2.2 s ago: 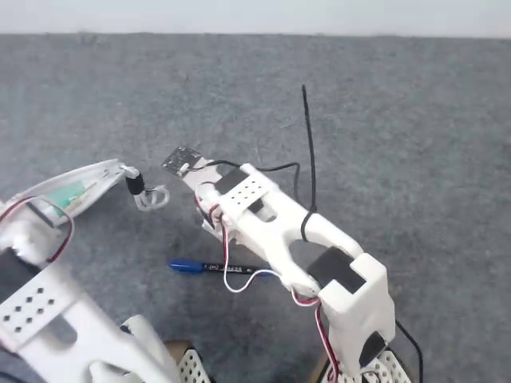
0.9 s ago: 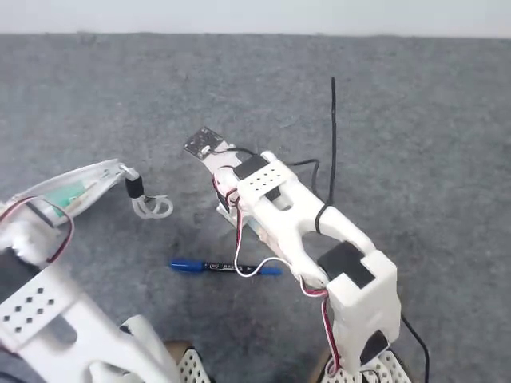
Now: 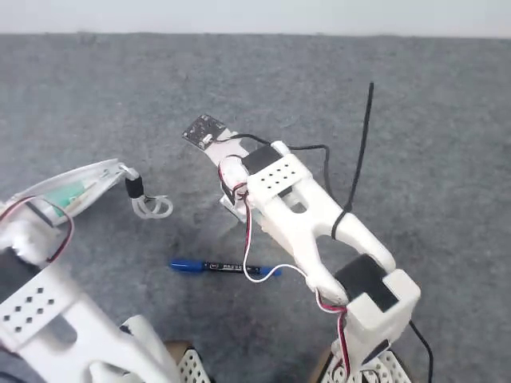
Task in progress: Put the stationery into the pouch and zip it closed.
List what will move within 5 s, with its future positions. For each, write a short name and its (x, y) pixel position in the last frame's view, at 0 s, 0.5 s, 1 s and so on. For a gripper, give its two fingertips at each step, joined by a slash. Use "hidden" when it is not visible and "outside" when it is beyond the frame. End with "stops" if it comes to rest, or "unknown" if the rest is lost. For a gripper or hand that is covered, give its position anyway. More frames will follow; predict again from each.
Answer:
translucent mesh zipper pouch: (65, 194) (94, 187) (130, 180) (150, 180) (151, 180) (151, 180) (150, 182) (149, 183) (148, 184) stops
pastel blue and peach pen: (260, 218) (273, 199) (262, 175) (263, 156) (274, 144) (230, 144) (194, 137) (178, 139) (175, 147) (172, 155) (160, 168)
left gripper: (50, 218)/(57, 221) (68, 201)/(76, 203) (97, 189)/(105, 191) (114, 186)/(122, 188) (116, 186)/(124, 188) (116, 186)/(124, 188) (114, 186)/(122, 188) (112, 186)/(120, 188) stops
right gripper: (239, 203)/(248, 195) (248, 172)/(259, 165) (242, 148)/(255, 142) (248, 130)/(264, 124) (268, 120)/(288, 115) (229, 121)/(254, 117) (190, 114)/(210, 110) (173, 118)/(191, 112) (169, 128)/(188, 121) (166, 139)/(184, 129) (156, 158)/(175, 141)

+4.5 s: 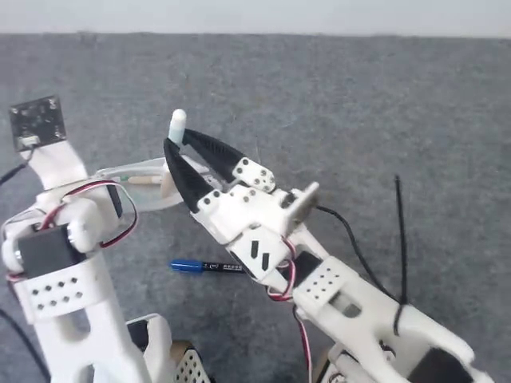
translucent mesh zipper pouch: (146, 184) (145, 184) (144, 184) (144, 184) (126, 189) (96, 198) (77, 199) (64, 199) stops
pastel blue and peach pen: (172, 155) (160, 168) (149, 181) (147, 184) (130, 189) (103, 198) (85, 202) (72, 204) stops
left gripper: (109, 187)/(117, 188) (109, 187)/(117, 188) (109, 187)/(117, 188) (107, 187)/(115, 188) (91, 194)/(99, 196) (66, 207)/(74, 210) (52, 214)/(60, 217) (43, 219)/(51, 222) stops
right gripper: (166, 139)/(184, 129) (156, 158)/(175, 141) (146, 177)/(165, 152) (153, 187)/(174, 159) (170, 201)/(190, 173) (186, 217)/(205, 189) (186, 238)/(206, 209) (184, 258)/(203, 230) (191, 272)/(204, 244) (197, 279)/(207, 254) (200, 271)/(207, 255)

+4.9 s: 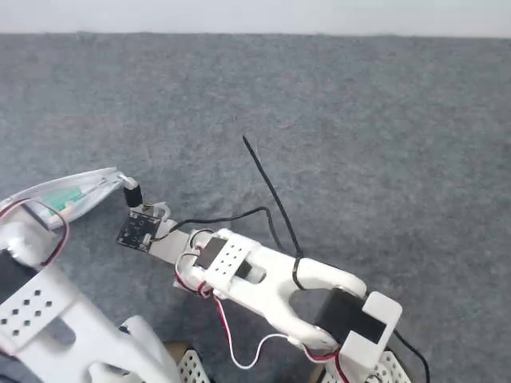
translucent mesh zipper pouch: (63, 199) (77, 195) (90, 191) (114, 184) (141, 179) (149, 178) stops
pastel blue and peach pen: (71, 204) (85, 198) (100, 192) (121, 184) (142, 179) (148, 178) stops
blue and black marker: hidden hidden hidden hidden (251, 214) (252, 201) (240, 193) (236, 176) (215, 178) (186, 164) (176, 169)
left gripper: (42, 219)/(50, 223) (54, 211)/(62, 214) (66, 202)/(74, 204) (83, 190)/(91, 192) (103, 185)/(111, 187) (111, 184)/(119, 186) stops
right gripper: (200, 274)/(206, 258) (202, 259)/(209, 245) (205, 245)/(213, 232) (210, 222)/(220, 211) (215, 189)/(228, 179) (220, 163)/(237, 155) (225, 145)/(244, 141) (232, 137)/(254, 130) (218, 150)/(244, 138) (181, 134)/(203, 122) (160, 139)/(180, 127)

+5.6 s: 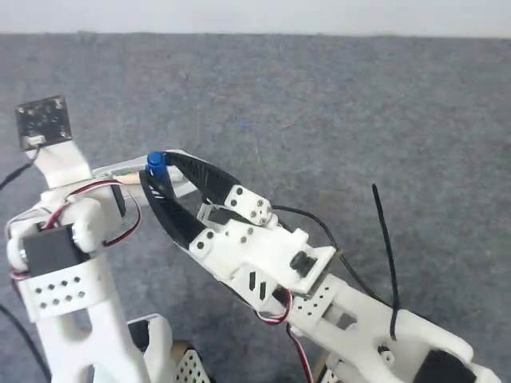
blue and black marker: (165, 184) (144, 172) (157, 174) (159, 188) (154, 191) (146, 188) (136, 183) stops
right gripper: (141, 170)/(164, 152) (113, 154)/(132, 138) (132, 159)/(150, 144) (145, 181)/(158, 168) (154, 191)/(166, 180) (163, 196)/(179, 180) (172, 199)/(197, 171) (185, 207)/(210, 179) (202, 234)/(225, 208) (209, 232)/(233, 208) (211, 226)/(235, 203)

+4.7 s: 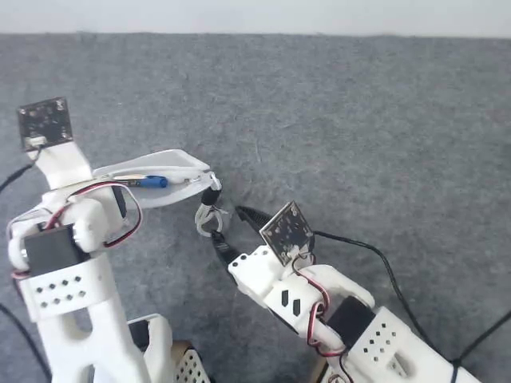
translucent mesh zipper pouch: (152, 179) (152, 179) (152, 179) (152, 179) (152, 179) (152, 179) (152, 179) (152, 179) (153, 180) (158, 182) (171, 184)
blue and black marker: (136, 183) (136, 183) (136, 183) (136, 183) (135, 183) (135, 183) (135, 183) (135, 183) (135, 183) (142, 183) (160, 180)
left gripper: (113, 187)/(121, 188) (113, 187)/(121, 188) (113, 187)/(121, 188) (113, 187)/(121, 188) (113, 187)/(121, 189) (113, 188)/(121, 189) (113, 188)/(121, 189) (113, 188)/(121, 189) (113, 187)/(121, 189) (126, 184)/(134, 186) (158, 180)/(166, 182)
right gripper: (212, 231)/(236, 207) (211, 222)/(235, 199) (207, 214)/(231, 192) (197, 207)/(219, 186) (196, 199)/(213, 184) (195, 194)/(210, 182) (197, 194)/(211, 181) (199, 194)/(212, 180) (202, 201)/(213, 188) (209, 223)/(218, 210) (218, 251)/(227, 237)

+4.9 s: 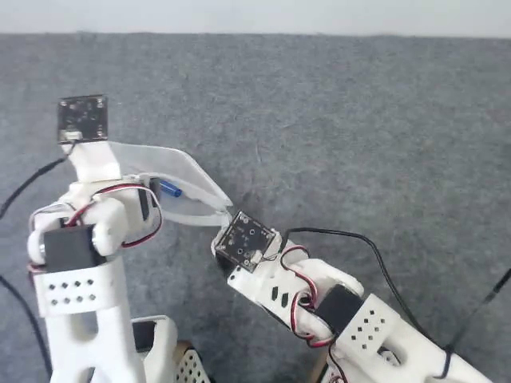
translucent mesh zipper pouch: (167, 184) (188, 185) (196, 184) (209, 179) (235, 189) (270, 209) (283, 198) (296, 188) (301, 188) (302, 188) (298, 184)
pastel blue and peach pen: hidden hidden hidden (226, 206) (245, 205) (276, 204) (279, 195) (284, 186) (288, 187) (288, 188) hidden
blue and black marker: (154, 180) (182, 180) (188, 178) hidden hidden hidden hidden (304, 183) (308, 184) (309, 186) hidden
left gripper: (150, 178)/(158, 180) (192, 187)/(199, 191) (196, 187)/(204, 191) (216, 186)/(226, 192) (211, 177)/(240, 195) (190, 164)/(248, 197) (191, 185)/(245, 223) (198, 201)/(247, 240) (226, 201)/(269, 239) (241, 199)/(278, 239) (250, 198)/(276, 228)
right gripper: (217, 246)/(227, 232) (220, 270)/(229, 255) (225, 277)/(235, 262) (224, 287)/(236, 269) (224, 290)/(236, 272) (224, 290)/(236, 272) (244, 264)/(259, 250) (262, 241)/(279, 231) (266, 241)/(283, 229) (267, 242)/(284, 229) (275, 229)/(290, 218)

